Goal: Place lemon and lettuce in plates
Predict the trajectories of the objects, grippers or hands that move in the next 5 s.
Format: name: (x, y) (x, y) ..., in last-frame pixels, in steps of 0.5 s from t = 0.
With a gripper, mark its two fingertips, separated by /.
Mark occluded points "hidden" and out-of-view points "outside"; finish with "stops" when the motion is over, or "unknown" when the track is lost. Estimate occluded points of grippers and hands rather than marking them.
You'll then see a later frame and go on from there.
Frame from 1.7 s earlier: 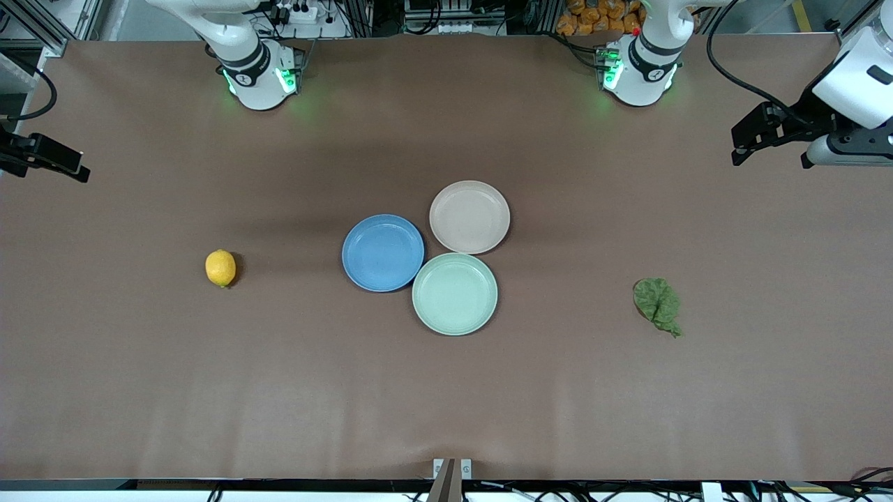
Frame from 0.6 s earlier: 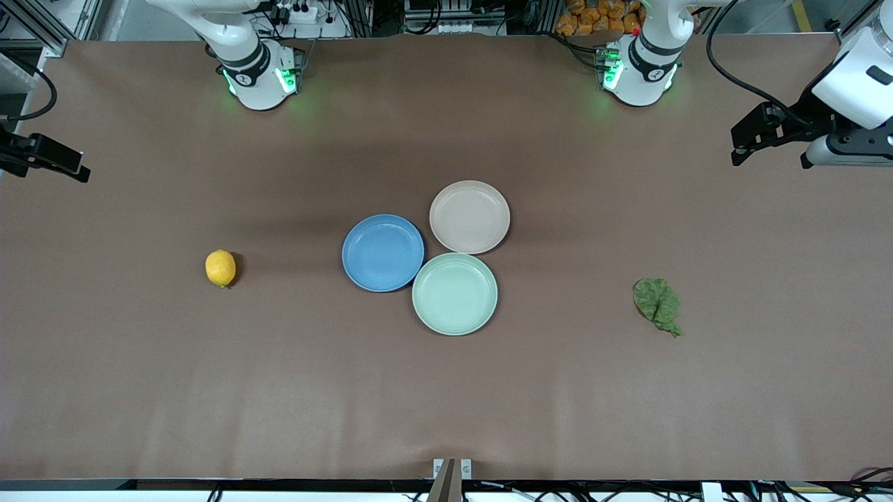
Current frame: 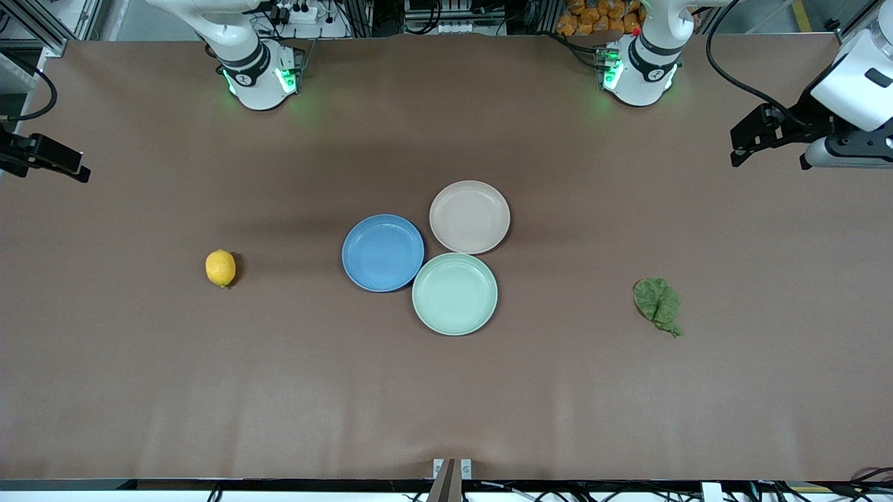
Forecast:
robot's left gripper: (735, 162)/(798, 164) (735, 163)/(798, 165) (734, 164)/(796, 166) (731, 167)/(793, 169) (730, 168)/(792, 170) (728, 170)/(789, 172) (725, 174)/(786, 176) (720, 182)/(780, 184) stops

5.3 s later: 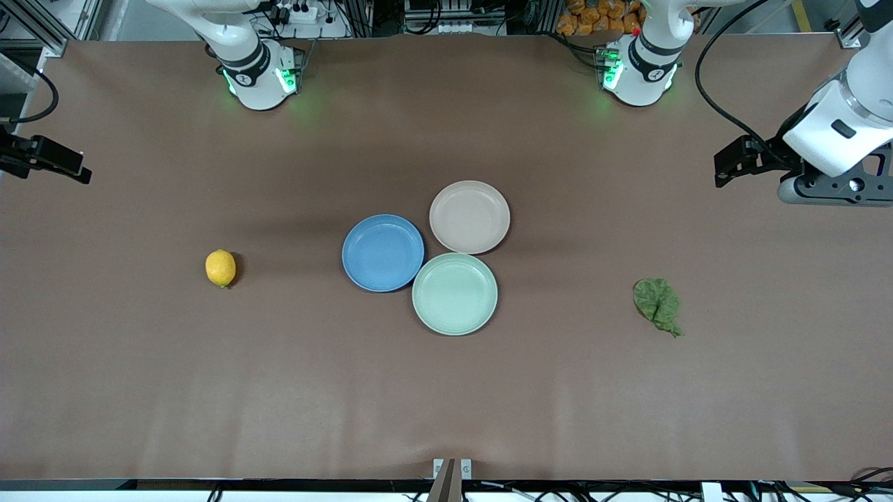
robot's left gripper: (719, 183)/(779, 185) (714, 202)/(771, 204) (690, 250)/(742, 251) (679, 273)/(725, 273) (657, 292)/(698, 291) (647, 302)/(685, 301) (648, 307)/(686, 306) (643, 307)/(680, 305) (640, 309)/(676, 307) (642, 316)/(670, 314) (659, 318)/(661, 318)
robot's right gripper: (31, 173)/(87, 178) (31, 173)/(87, 178) (32, 174)/(88, 178) (32, 174)/(89, 179) (35, 176)/(91, 180) (58, 199)/(112, 203) (89, 231)/(138, 234) (117, 247)/(163, 249) (143, 259)/(185, 261) (167, 262)/(205, 264) (183, 260)/(219, 262)

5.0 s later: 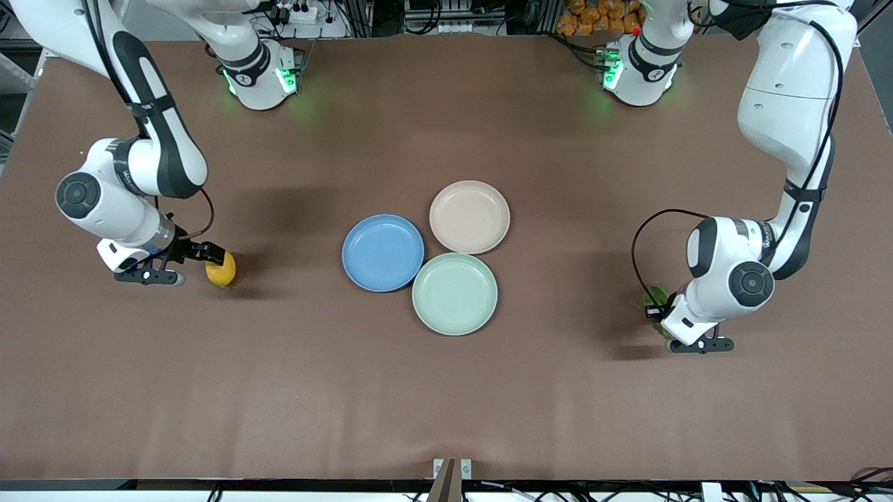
yellow lemon: (220, 268) (220, 268) (220, 269) (220, 269) (221, 269) (229, 270) (253, 273) (306, 267) (342, 256) (368, 253) (373, 260)
green lettuce leaf: (663, 308) (652, 308) (649, 295) (642, 278) hidden hidden hidden hidden (474, 208) stops
robot's left gripper: (659, 318)/(661, 318) (644, 319)/(646, 319) (643, 305)/(645, 305) (620, 284)/(622, 285) (564, 260)/(566, 260) (519, 235)/(521, 235) (486, 215)/(488, 215) (471, 208)/(473, 208) (466, 209)/(476, 208) (457, 218)/(491, 217) (486, 249)/(523, 245)
robot's right gripper: (183, 260)/(219, 262) (192, 262)/(227, 264) (200, 267)/(235, 268) (207, 270)/(239, 272) (216, 273)/(237, 273) (222, 271)/(243, 272) (250, 276)/(271, 276) (296, 271)/(319, 272) (335, 255)/(358, 257) (358, 249)/(380, 252) (361, 263)/(384, 264)

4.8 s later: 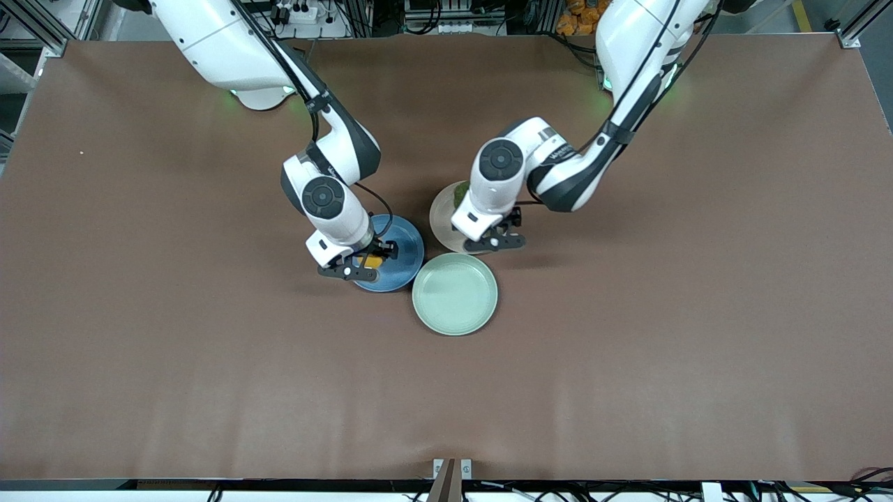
robot's left gripper: (467, 232)/(503, 229) (509, 264)/(546, 261) (554, 281)/(593, 279) (572, 281)/(611, 281) (617, 284)/(658, 284) (633, 269)/(676, 269) (666, 256)/(715, 257) (683, 233)/(735, 235) (698, 213)/(752, 215) (713, 198)/(771, 200) (719, 194)/(778, 196)
robot's right gripper: (362, 256)/(384, 258) (361, 264)/(386, 266) (357, 264)/(392, 265) (346, 271)/(383, 274) (315, 279)/(354, 281) (255, 285)/(299, 284) (191, 280)/(237, 283) (136, 269)/(188, 272) (99, 252)/(155, 253) (72, 218)/(131, 219) (57, 207)/(115, 207)

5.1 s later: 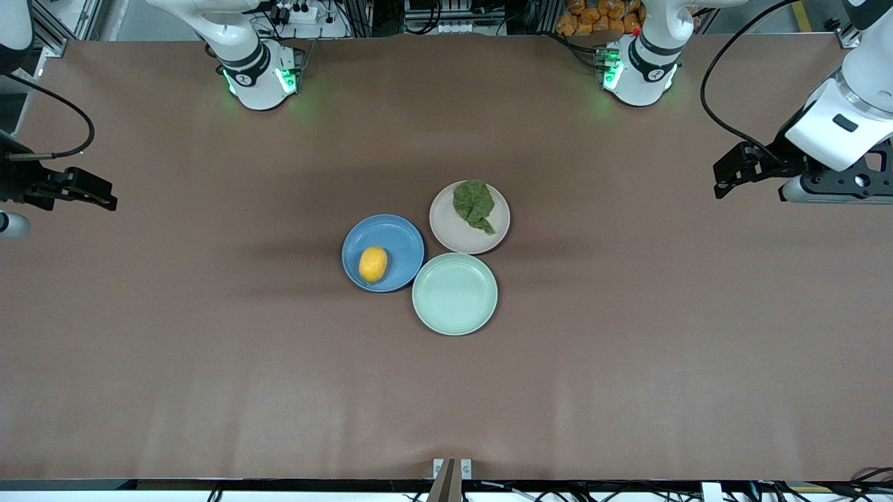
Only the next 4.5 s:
robot's right gripper: (55, 205)/(113, 205) (54, 197)/(112, 196) (56, 196)/(114, 196) (45, 198)/(104, 199) (34, 208)/(93, 210) stops

